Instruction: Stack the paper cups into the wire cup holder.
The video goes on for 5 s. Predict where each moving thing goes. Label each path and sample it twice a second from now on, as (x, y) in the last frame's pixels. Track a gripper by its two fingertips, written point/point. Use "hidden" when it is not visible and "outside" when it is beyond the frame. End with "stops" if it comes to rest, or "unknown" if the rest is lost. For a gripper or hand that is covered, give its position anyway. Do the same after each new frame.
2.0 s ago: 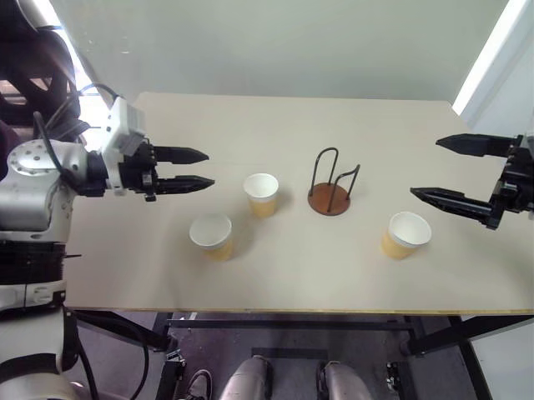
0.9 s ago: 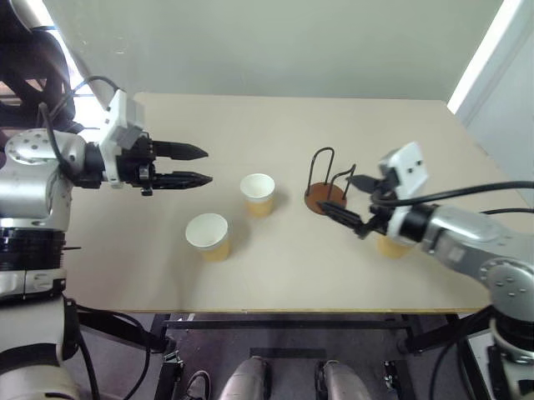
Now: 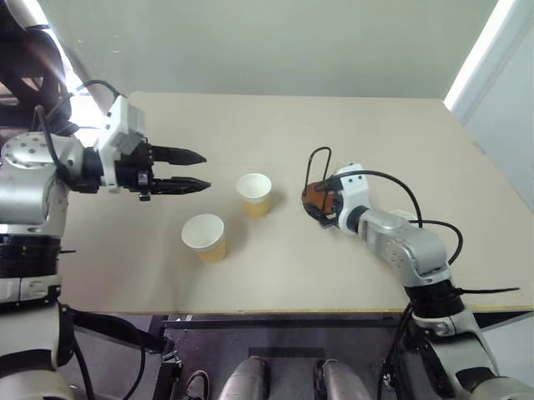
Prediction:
wire cup holder with wooden base: (325, 184) (322, 188) (319, 216) (297, 246) (293, 255) (295, 257) (294, 255) stops
left gripper: (207, 161)/(212, 184) (208, 160)/(213, 184) (208, 160)/(213, 184) (213, 157)/(217, 182) (213, 158)/(217, 183) (213, 161)/(217, 185) (213, 160)/(217, 185) (213, 160)/(217, 184) (211, 158)/(215, 182) (202, 147)/(204, 174) (186, 130)/(190, 157)
right gripper: (320, 187)/(303, 204) (307, 185)/(305, 189) (312, 216)/(309, 220) (293, 251)/(292, 257) (291, 262)/(291, 269) (294, 265)/(295, 272) (296, 259)/(300, 276) (298, 254)/(304, 280) (329, 237)/(334, 268) (403, 204)/(400, 238) (421, 203)/(414, 235)

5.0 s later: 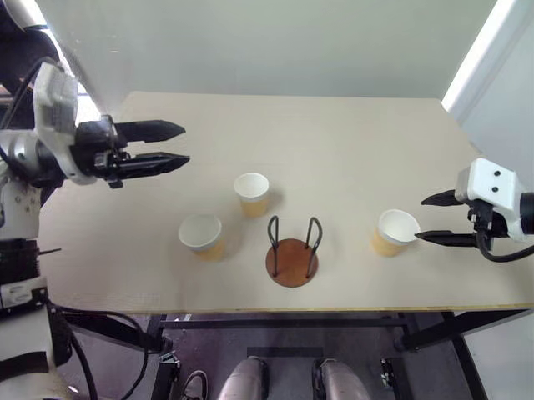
tan and white paper cup: (395, 233) (395, 233) (395, 232) (391, 218) (376, 151) (298, 196) (299, 215) (298, 214) (290, 245) stops
left gripper: (186, 130)/(190, 157) (175, 178)/(180, 202) (177, 184)/(182, 209) (180, 183)/(185, 209) (180, 183)/(185, 209) (184, 185)/(189, 211) (184, 189)/(189, 215) (182, 188)/(187, 214) (182, 188)/(187, 214) (153, 211)/(154, 238) (173, 219)/(174, 247)
right gripper: (421, 203)/(414, 235) (393, 213)/(387, 242) (382, 228)/(378, 252) (383, 218)/(376, 233) (376, 156)/(365, 170) (300, 199)/(290, 213) (296, 219)/(290, 233) (295, 219)/(290, 232) (287, 216)/(291, 248) (326, 165)/(325, 201) (356, 148)/(351, 187)

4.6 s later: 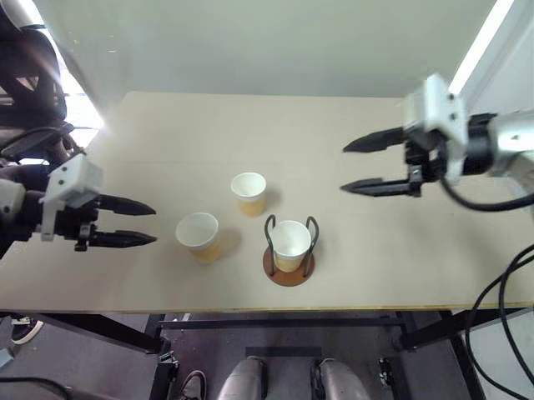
wire cup holder with wooden base: (290, 253) (290, 253) (290, 253) (291, 253) (295, 252) (301, 254) (304, 261) stops
tan and white paper cup: (290, 245) (290, 245) (290, 245) (291, 245) (296, 244) (302, 247) (305, 253) stops
tan and white paper cup: (199, 238) (196, 237) (193, 236) (208, 214) (251, 152) (295, 175) (302, 203) (312, 209) (310, 215) (310, 219) (309, 222)
tan and white paper cup: (249, 194) (249, 194) (249, 194) (250, 194) (257, 193) (263, 194) (265, 198) stops
left gripper: (157, 212)/(158, 239) (177, 221)/(179, 249) (198, 230)/(199, 259) (213, 227)/(217, 231) (250, 172)/(255, 176) (290, 187)/(295, 198) (296, 203)/(295, 225) (304, 208)/(302, 232) (301, 215)/(297, 238) (301, 219)/(297, 241) (300, 221)/(295, 243)
right gripper: (342, 151)/(340, 188) (359, 147)/(354, 186) (376, 143)/(368, 185) (387, 153)/(379, 195) (418, 178)/(411, 225) (445, 183)/(428, 233) (444, 207)/(425, 262) (399, 229)/(382, 287) (401, 230)/(382, 286) (403, 227)/(381, 280) (404, 222)/(380, 275)

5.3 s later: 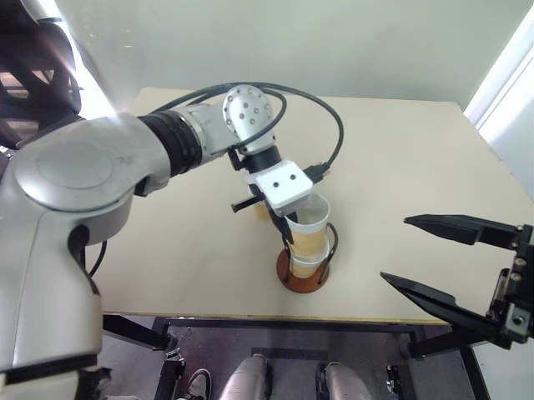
tan and white paper cup: (307, 225) (308, 238) (310, 244) stops
tan and white paper cup: (266, 198) (266, 198) (267, 198) (269, 198) (266, 199) (297, 164) (341, 159) (327, 201) (309, 215) (312, 222) (313, 232)
left gripper: (299, 223)/(293, 245) (325, 199)/(310, 219) (290, 180)/(279, 199) (266, 189)/(259, 206) (265, 199)/(264, 213) (288, 169)/(292, 181) (324, 160)/(329, 179) (312, 199)/(313, 218) (297, 215)/(295, 230) (302, 223)/(293, 237) (322, 215)/(293, 240)
right gripper: (404, 220)/(380, 273) (406, 221)/(381, 273) (415, 216)/(393, 268) (416, 213)/(397, 264) (414, 214)/(395, 265) (435, 208)/(415, 262) (490, 208)/(462, 262) (530, 224)/(500, 277) (532, 233)/(502, 287) (532, 237)/(497, 289) (527, 240)/(489, 289)

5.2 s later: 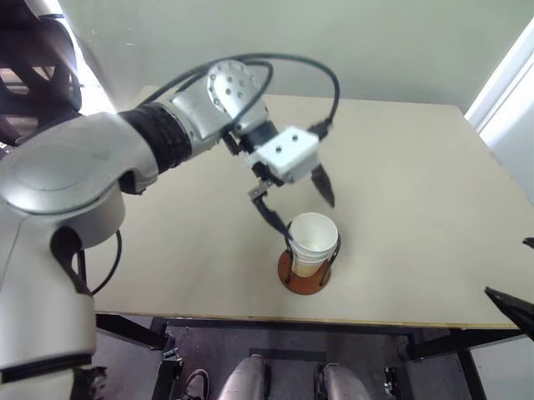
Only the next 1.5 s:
left gripper: (334, 208)/(293, 240) (255, 127)/(246, 170) (202, 153)/(202, 191) (183, 166)/(186, 202)
right gripper: (522, 242)/(485, 289) (506, 198)/(471, 263) (478, 187)/(457, 243) (461, 179)/(446, 231)

